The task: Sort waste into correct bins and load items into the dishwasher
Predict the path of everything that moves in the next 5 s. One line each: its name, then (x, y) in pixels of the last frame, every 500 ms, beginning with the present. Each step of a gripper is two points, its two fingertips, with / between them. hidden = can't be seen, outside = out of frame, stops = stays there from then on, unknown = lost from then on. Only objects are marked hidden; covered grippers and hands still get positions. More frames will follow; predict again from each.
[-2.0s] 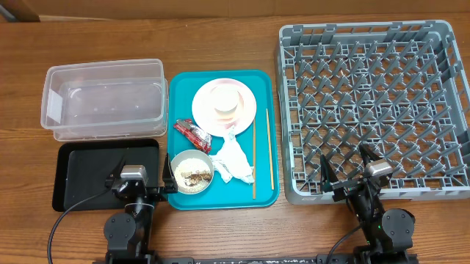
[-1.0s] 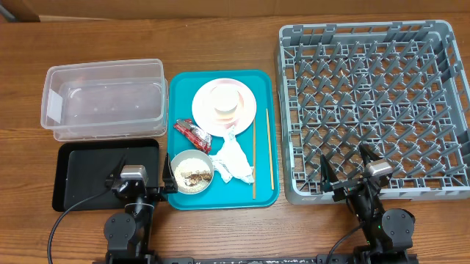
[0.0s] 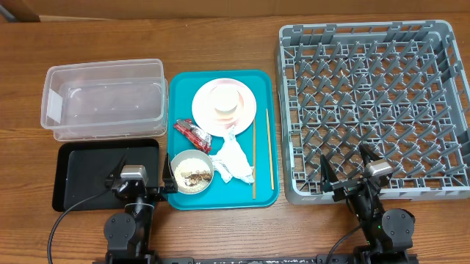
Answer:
robot's left gripper: (128, 155)/(167, 155) (128, 155)/(167, 155) (128, 155)/(167, 155) (128, 155)/(167, 155) (128, 155)/(167, 155) (128, 155)/(167, 155) (128, 155)/(167, 155) (137, 155)/(175, 159) (133, 172)/(176, 181) (179, 161)/(204, 156) (210, 168)/(210, 168)

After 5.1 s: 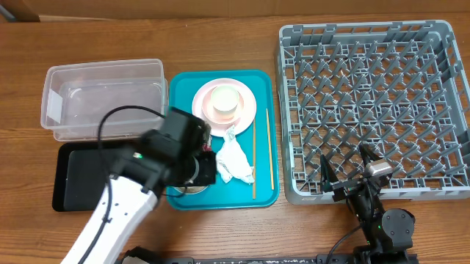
small grey bowl: (192, 172) (192, 172) (192, 172) (192, 172) (192, 172) (192, 172) (191, 172) (190, 171) (188, 165) (173, 157) (143, 148)
white rice: (192, 172) (192, 172) (192, 172) (192, 172) (192, 172) (192, 172) (191, 173) (190, 171) (188, 166) (173, 159) (142, 151)
brown food scrap: hidden hidden hidden (197, 177) (197, 177) (197, 177) (197, 178) (196, 178) (193, 173) (178, 165) (144, 155)
robot's left gripper: (211, 172)/(212, 172) (198, 168)/(224, 168) (209, 173)/(216, 172) (206, 172)/(214, 172) (208, 168)/(216, 167) (207, 167)/(213, 167) (207, 168)/(213, 168) (209, 169)/(211, 169) (207, 171)/(207, 171) (208, 156)/(209, 156) (166, 137)/(167, 137)

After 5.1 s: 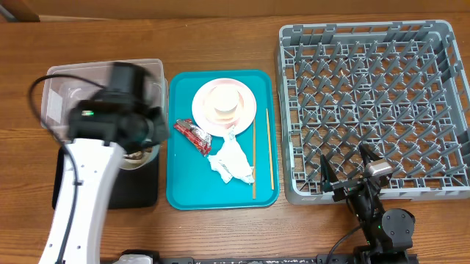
small grey bowl: (137, 147) (117, 161) (112, 155) (97, 155) (95, 151) (100, 146) (107, 147) (111, 150) (144, 161) (174, 166) (191, 173)
white rice: (136, 149) (115, 166) (109, 173) (104, 182) (103, 184) (104, 182) stops
brown food scrap: (137, 153) (117, 169) (109, 177) hidden (75, 197) (74, 198) (74, 198) (74, 198) hidden hidden (74, 198)
robot's left gripper: (156, 135)/(156, 135) (125, 147)/(126, 147) (110, 147)/(110, 147) (90, 151)/(90, 151) (93, 146)/(93, 146) (97, 143)/(97, 143) (99, 142)/(99, 142) (99, 142)/(99, 142) (142, 152)/(142, 152) (180, 153)/(180, 153) (213, 173)/(213, 173)

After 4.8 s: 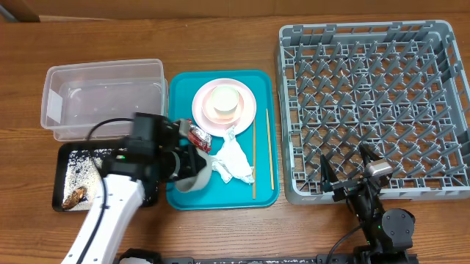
small grey bowl: (191, 169) (190, 179) (187, 182) stops
red and silver wrapper: (193, 136) (193, 136) (193, 136) hidden (193, 136) (193, 136) (193, 134) (194, 131) hidden hidden (115, 113)
robot's left gripper: (206, 165)/(206, 165) (209, 175)/(209, 175) (201, 178)/(212, 176) (185, 143)/(204, 137) (184, 138)/(201, 129) (190, 145)/(206, 138) (197, 142)/(200, 141) (192, 119)/(192, 119) (136, 107)/(136, 107) (117, 104)/(117, 103) (113, 106)/(129, 86)

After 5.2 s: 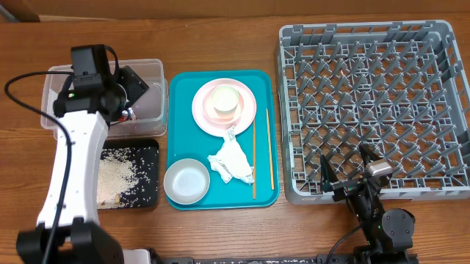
robot's left gripper: (127, 101)/(144, 84) (188, 130)/(215, 122) (210, 146)/(242, 144) (210, 155)/(242, 154) (213, 154)/(245, 153) (215, 157)/(244, 157) (224, 156)/(237, 155) (231, 154)/(231, 154) (231, 150)/(231, 150) (225, 156)/(228, 156) (217, 161)/(231, 161)

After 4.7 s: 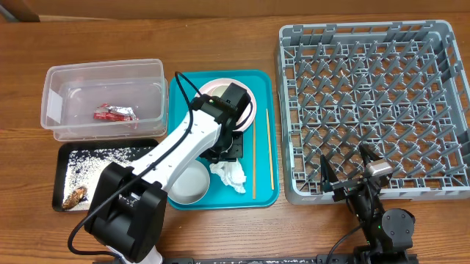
crumpled white napkin: (229, 167) (230, 169) (230, 170) (231, 169) (230, 167) (232, 156) (234, 154) (232, 164) (231, 166) (228, 166) (204, 126)
robot's left gripper: (221, 159)/(229, 158) (212, 162)/(233, 162) (214, 164)/(230, 164) (223, 162)/(223, 162) (225, 158)/(225, 158) (225, 146)/(225, 146) (228, 142)/(228, 142) (218, 151)/(235, 152) (214, 157)/(231, 158) (222, 157)/(223, 157) (203, 113)/(203, 113)

